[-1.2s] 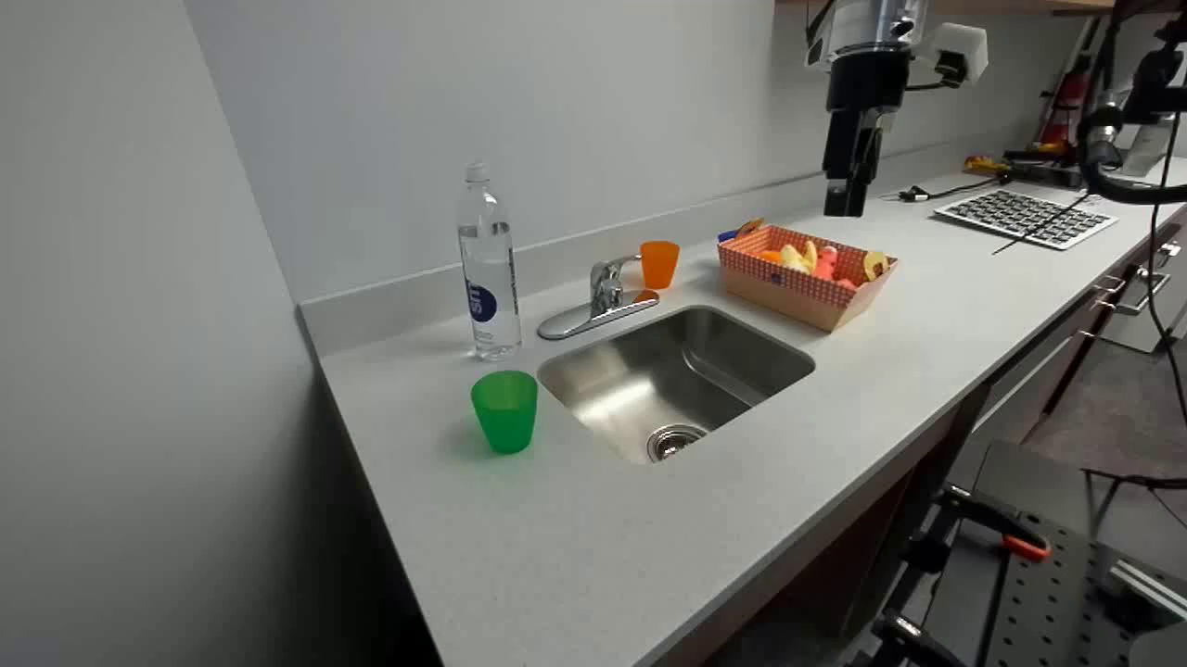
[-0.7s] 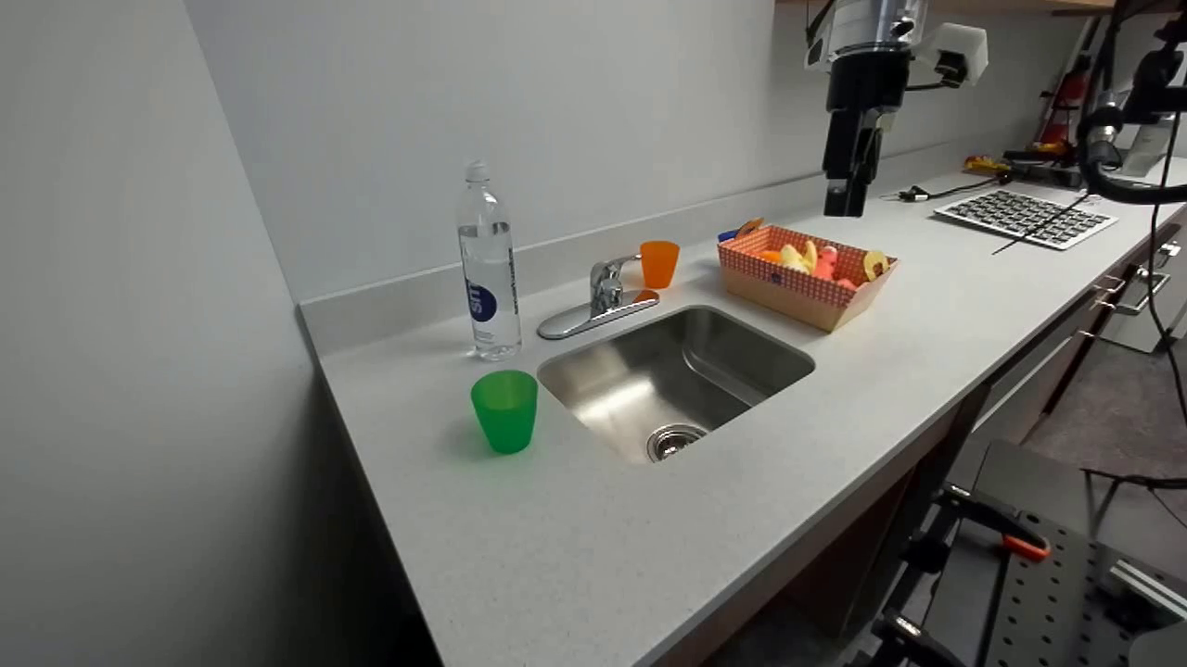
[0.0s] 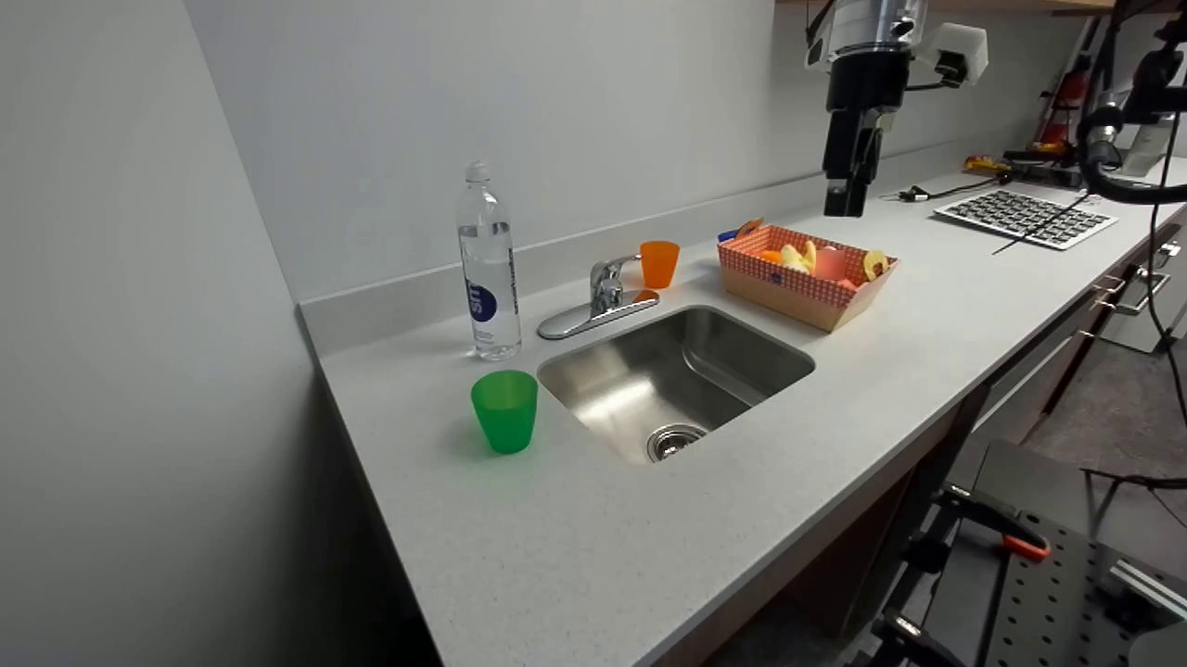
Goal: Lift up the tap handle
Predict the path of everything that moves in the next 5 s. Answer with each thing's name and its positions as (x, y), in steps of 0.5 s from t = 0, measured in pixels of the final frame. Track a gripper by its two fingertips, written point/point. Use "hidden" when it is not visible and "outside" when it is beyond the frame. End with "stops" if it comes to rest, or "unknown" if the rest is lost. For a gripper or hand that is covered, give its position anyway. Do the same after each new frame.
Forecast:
gripper: (853, 215)/(837, 217) (853, 215)/(837, 217) (853, 215)/(837, 217) (853, 215)/(837, 217) (842, 214)/(826, 217) (817, 213)/(799, 218) (814, 216)/(796, 221) (814, 216)/(796, 221) (804, 218)/(785, 225) (756, 226)/(725, 237) (716, 231)/(675, 241)

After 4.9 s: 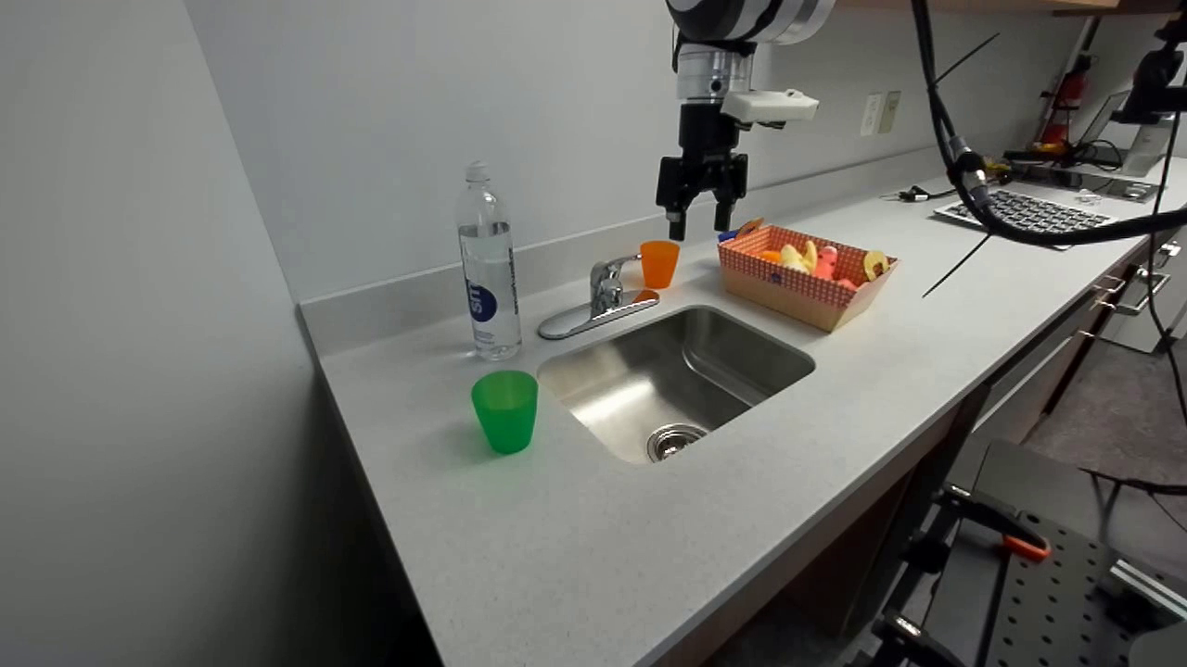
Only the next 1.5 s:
gripper: (721, 230)/(680, 240) (694, 243)/(654, 254) (669, 256)/(650, 262) (646, 270)/(645, 270)

